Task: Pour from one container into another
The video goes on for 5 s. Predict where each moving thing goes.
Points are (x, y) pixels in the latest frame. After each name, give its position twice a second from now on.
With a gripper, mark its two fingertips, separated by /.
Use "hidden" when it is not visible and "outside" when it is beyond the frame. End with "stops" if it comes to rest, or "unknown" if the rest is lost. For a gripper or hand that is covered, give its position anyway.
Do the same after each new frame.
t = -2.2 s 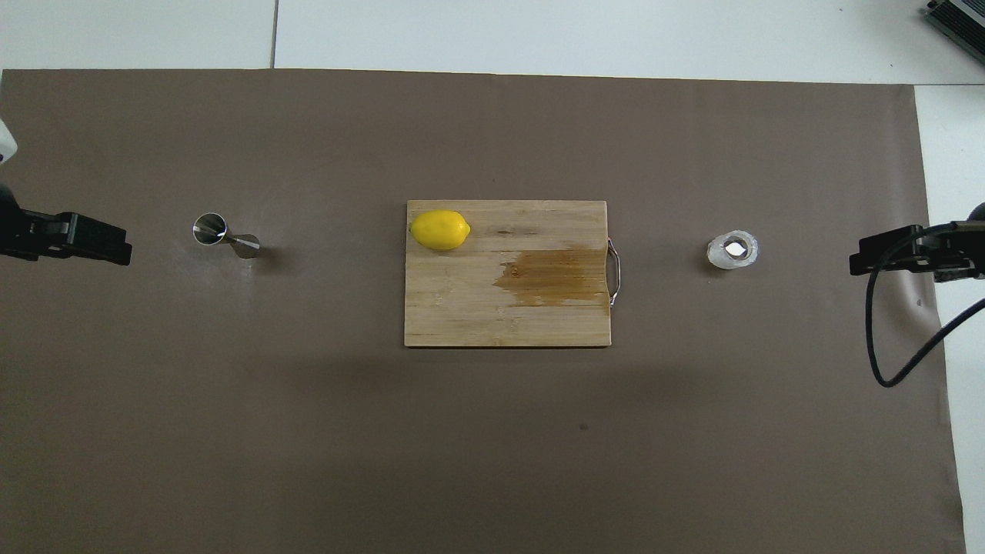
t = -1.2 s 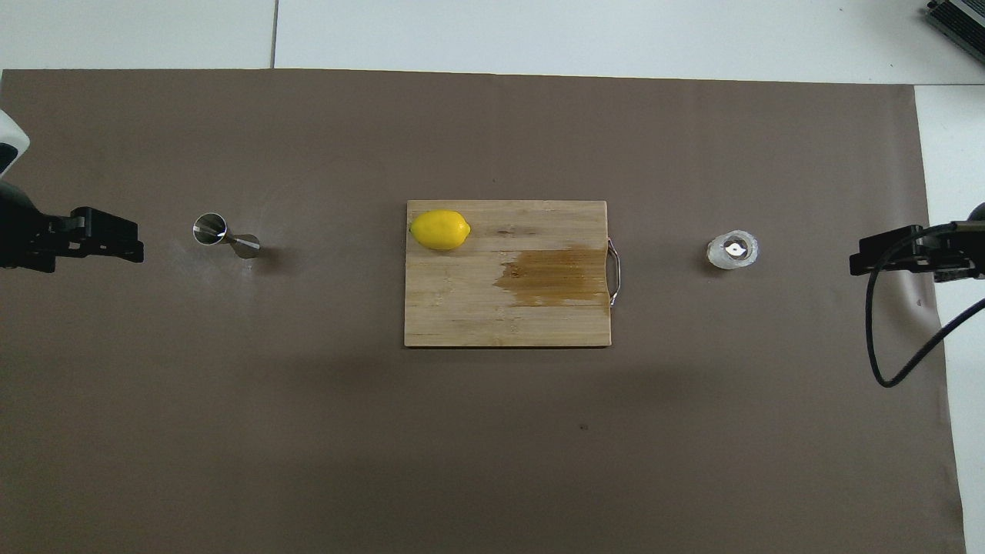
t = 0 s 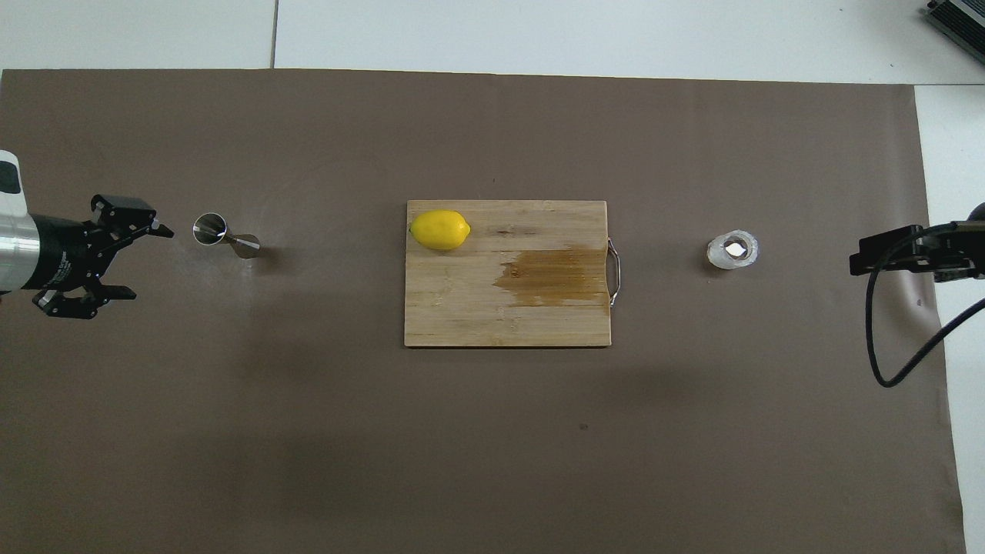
robot's left gripper: (163, 231)/(128, 289) (163, 215)/(149, 280) (164, 220)/(154, 286) (179, 210)/(187, 272) (178, 187)/(198, 245) (183, 188)/(205, 244) (189, 192)/(210, 247) (195, 198)/(216, 253) (205, 201)/(224, 256) stops

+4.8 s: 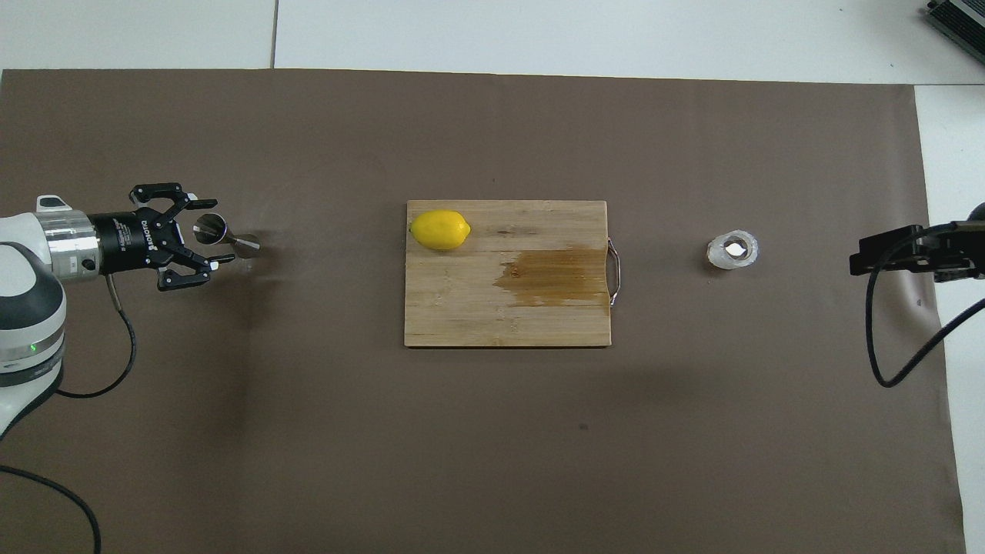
steel jigger: (225, 237) (225, 237) (215, 237) (212, 235) (239, 223) (276, 212) (367, 211) (455, 216) (509, 231) (541, 251) (560, 268)
robot's left gripper: (211, 203)/(228, 253) (212, 204)/(228, 252) (223, 220)/(228, 235) (226, 224)/(229, 231) (233, 215)/(235, 220) (302, 200)/(304, 206) (393, 190)/(396, 197) (482, 192)/(486, 198) (525, 206)/(529, 212) (555, 225)/(559, 231) (576, 246)/(579, 251)

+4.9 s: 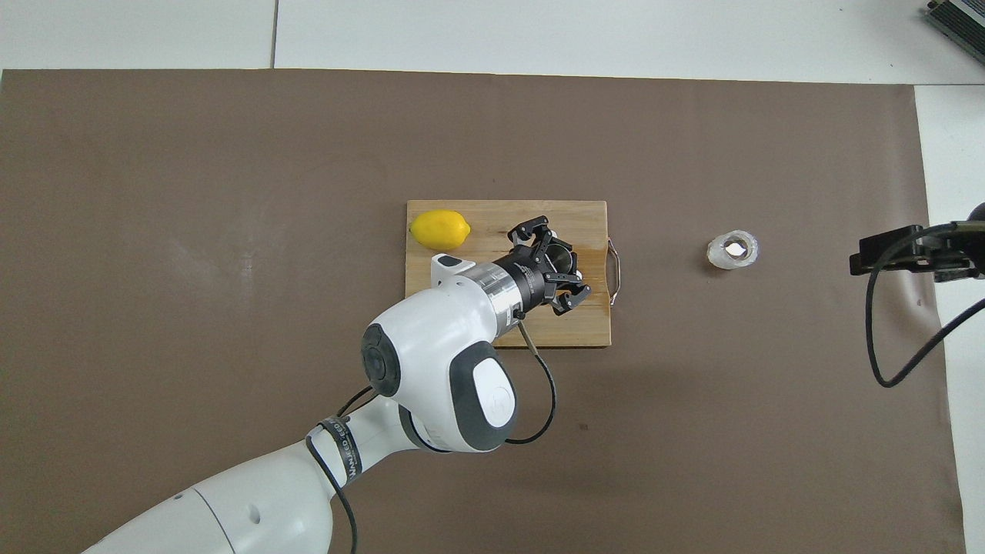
robot's left gripper: (574, 242)/(578, 248) (580, 255)/(583, 260) (579, 256)/(585, 265) (574, 253)/(584, 270) (568, 251)/(581, 272) (557, 243)/(571, 265) (545, 233)/(573, 276) (544, 235)/(575, 285) (534, 219)/(564, 275) (436, 183)/(452, 249) (308, 137)/(318, 208)
robot's right gripper: (937, 270)/(857, 264) (937, 270)/(857, 264) (937, 270)/(857, 264) (937, 270)/(857, 264) (937, 270)/(857, 264) (937, 270)/(857, 264) (937, 270)/(857, 264) (937, 270)/(857, 264) (938, 273)/(858, 267) (964, 235)/(902, 277) (899, 218)/(879, 281)

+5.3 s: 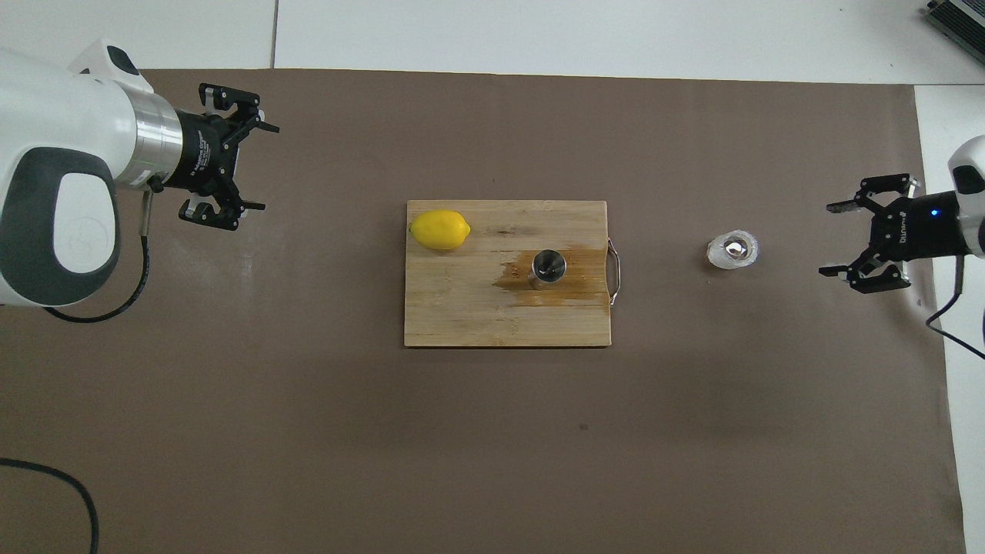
small clear glass: (733, 249) (733, 249) (733, 249) (733, 249) (733, 249) (733, 248) (718, 238) (675, 224) (630, 227) (595, 238) (581, 242)
robot's left gripper: (269, 129)/(257, 200) (198, 144)/(155, 196) (130, 182)/(59, 203) (102, 207)/(13, 209) (108, 236)/(19, 238) (114, 241)/(27, 243) (108, 245)/(19, 248) stops
robot's right gripper: (830, 210)/(824, 268) (758, 211)/(755, 263) (754, 217)/(752, 269) (741, 225)/(740, 276) (726, 225)/(724, 275) (716, 236)/(715, 263) (706, 230)/(705, 257) (662, 206)/(660, 236) (615, 219)/(614, 250) (591, 229)/(591, 260) (582, 228)/(585, 259)

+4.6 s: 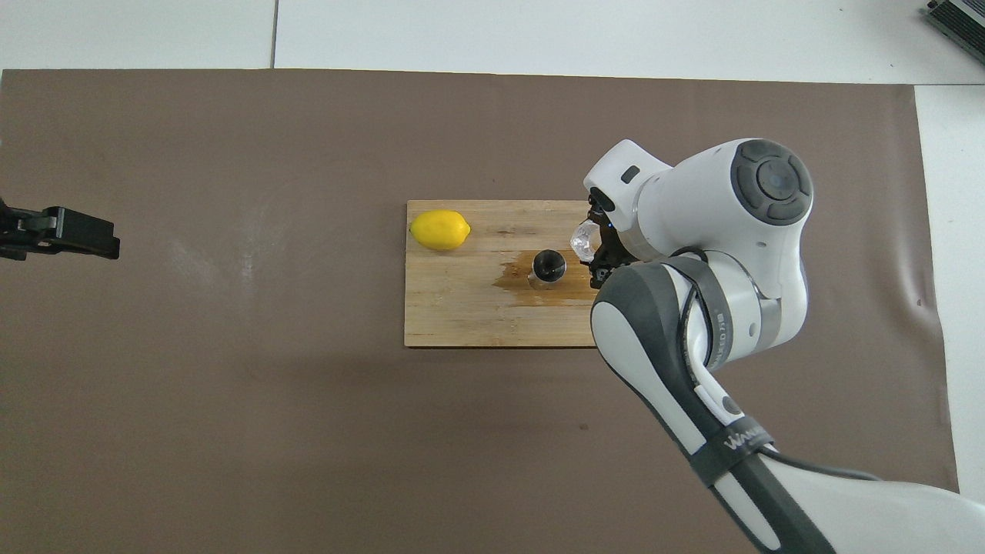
small clear glass: (588, 240) (579, 243) (569, 251) (568, 254) (568, 254) (569, 253) (573, 247) (576, 241) (605, 226) (671, 224) (711, 242)
robot's right gripper: (586, 228)/(587, 259) (580, 225)/(584, 257) (572, 228)/(577, 259) (573, 228)/(578, 258) (573, 228)/(578, 258) (574, 228)/(579, 258) (578, 225)/(582, 256) (572, 224)/(573, 256) (602, 209)/(600, 240) (660, 212)/(656, 242) (701, 235)/(696, 262)

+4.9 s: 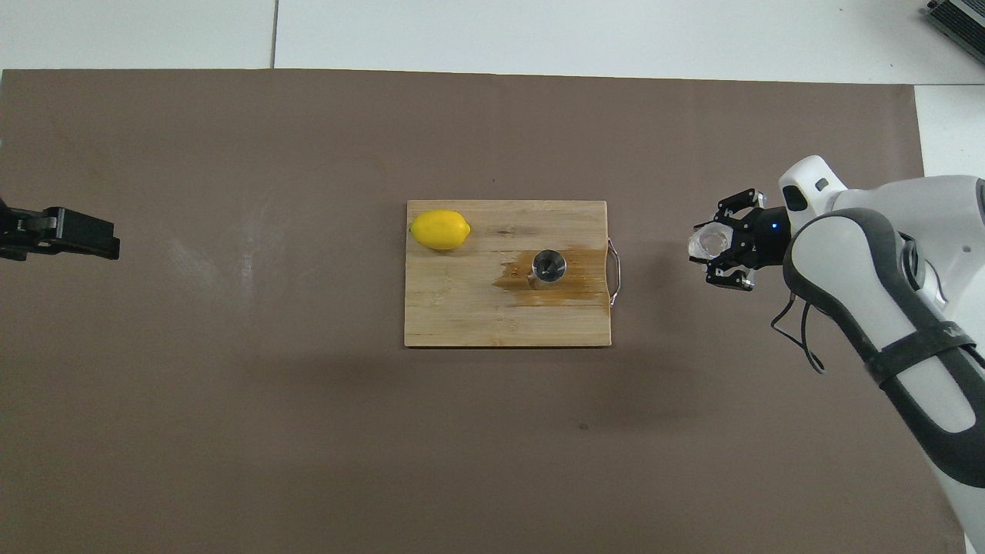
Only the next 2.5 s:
small clear glass: (709, 242) (719, 247) (728, 251) stops
robot's right gripper: (697, 231)/(692, 259) (711, 238)/(707, 263) (717, 228)/(709, 270) (724, 217)/(710, 268) (750, 237)/(716, 276) (795, 279)/(740, 290)

